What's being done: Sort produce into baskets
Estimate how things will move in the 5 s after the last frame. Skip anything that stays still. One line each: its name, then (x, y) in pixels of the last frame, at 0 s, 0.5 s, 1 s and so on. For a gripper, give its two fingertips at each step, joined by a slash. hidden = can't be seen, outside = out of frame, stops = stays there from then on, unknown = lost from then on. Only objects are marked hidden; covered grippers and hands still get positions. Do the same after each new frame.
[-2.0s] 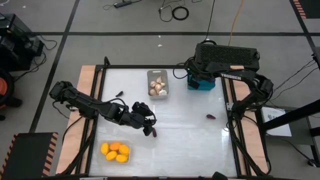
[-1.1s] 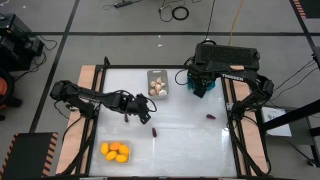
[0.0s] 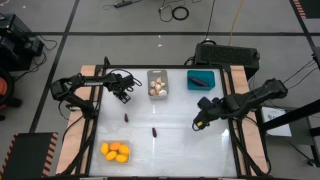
small dark purple eggplant: hidden hidden hidden hidden hidden hidden hidden (200, 110) (199, 118) hidden hidden
robot's left gripper: (118, 92)/(121, 96) (118, 91)/(122, 95) (122, 94)/(123, 95) (148, 89)/(149, 89) (181, 84)/(182, 85) (202, 87)/(203, 88) (200, 90)/(201, 92) (201, 87)/(203, 93) (183, 92)/(186, 98) (158, 99)/(159, 106) (135, 98)/(139, 104)
robot's right gripper: (198, 117)/(202, 112) (191, 134)/(195, 128) (193, 141)/(197, 135) (196, 139)/(200, 133) (200, 135)/(203, 129) (206, 134)/(210, 128) (204, 134)/(208, 128) (201, 134)/(206, 128) (199, 132)/(202, 126) (197, 123)/(201, 117) (197, 120)/(200, 115)

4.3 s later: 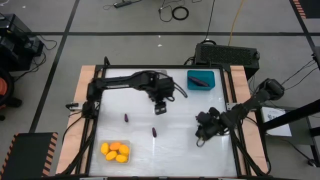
robot's left gripper: (163, 99)/(165, 106) (143, 97)/(146, 104) (128, 101)/(132, 107) (132, 107)/(135, 112) (142, 117)/(144, 121) (145, 118)/(147, 121) (144, 123)/(146, 127) (142, 126)/(142, 132) (142, 127)/(141, 132) (140, 128)/(139, 134) (139, 128)/(138, 134)
robot's right gripper: (198, 126)/(201, 120) (197, 120)/(200, 115) (199, 118)/(200, 116) (193, 105)/(193, 105) (198, 80)/(198, 79) (199, 78)/(203, 75) (177, 101)/(181, 97) (160, 126)/(165, 122) (151, 133)/(157, 129) (153, 135)/(159, 131) (157, 134)/(160, 132)

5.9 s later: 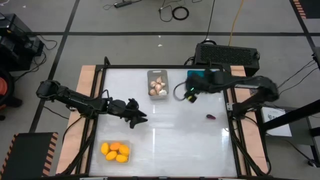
robot's left gripper: (147, 116)/(147, 121) (149, 104)/(151, 108) (150, 105)/(151, 108) (145, 118)/(146, 122) (144, 116)/(143, 121) (138, 102)/(138, 107) (130, 104)/(131, 109) (121, 102)/(124, 107) (117, 101)/(121, 105) stops
robot's right gripper: (192, 86)/(193, 85) (202, 81)/(204, 79) (205, 79)/(209, 77) (176, 89)/(178, 87) (157, 113)/(160, 110) (135, 123)/(138, 119) (130, 123)/(133, 119) (126, 122)/(130, 115) (121, 125)/(124, 116) (120, 125)/(123, 117) (122, 122)/(125, 113)

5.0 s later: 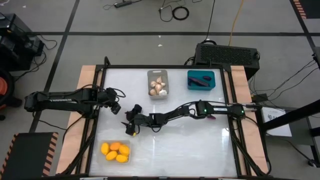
robot's left gripper: (115, 102)/(119, 105) (115, 100)/(119, 104) (115, 100)/(119, 104) (115, 102)/(119, 105) (115, 101)/(119, 104) (116, 102)/(121, 104) (121, 108)/(126, 110) (131, 111)/(136, 112) (141, 119)/(145, 121) (148, 124)/(150, 127) (160, 119)/(162, 125)
robot's right gripper: (122, 122)/(125, 113) (121, 122)/(125, 113) (127, 121)/(132, 114) (130, 121)/(131, 119) (145, 115)/(146, 114) (164, 96)/(164, 94) (185, 78)/(185, 77) (197, 80)/(198, 79) (197, 82)/(199, 79) (197, 88)/(200, 85) (201, 111)/(204, 107)

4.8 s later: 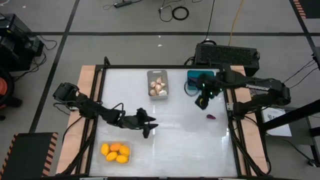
small plump purple eggplant: (211, 117) hidden hidden hidden hidden hidden hidden (195, 79) hidden (193, 77) (193, 77)
robot's left gripper: (155, 120)/(158, 125) (159, 119)/(160, 126) (156, 120)/(158, 126) (156, 121)/(158, 126) (155, 122)/(158, 127) (155, 122)/(158, 127) (154, 127)/(156, 133) (154, 128)/(156, 134) (155, 118)/(156, 125) (146, 98)/(148, 105) (135, 95)/(137, 101)
robot's right gripper: (198, 101)/(201, 97) (205, 120)/(208, 115) (207, 120)/(212, 113) (208, 120)/(211, 116) (199, 113)/(199, 113) (197, 82)/(198, 82) (202, 76)/(204, 74) (198, 79)/(202, 76) (187, 94)/(190, 92) (180, 106)/(181, 102) (188, 96)/(189, 94)

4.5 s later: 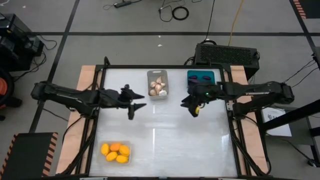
robot's left gripper: (146, 98)/(148, 105) (135, 95)/(137, 101) (136, 102)/(137, 107) (134, 104)/(135, 109) (132, 105)/(133, 109) (130, 107)/(131, 111) stops
robot's right gripper: (180, 106)/(181, 102) (188, 96)/(189, 94) (190, 104)/(190, 104) (192, 108)/(192, 108) (193, 111)/(193, 111) stops

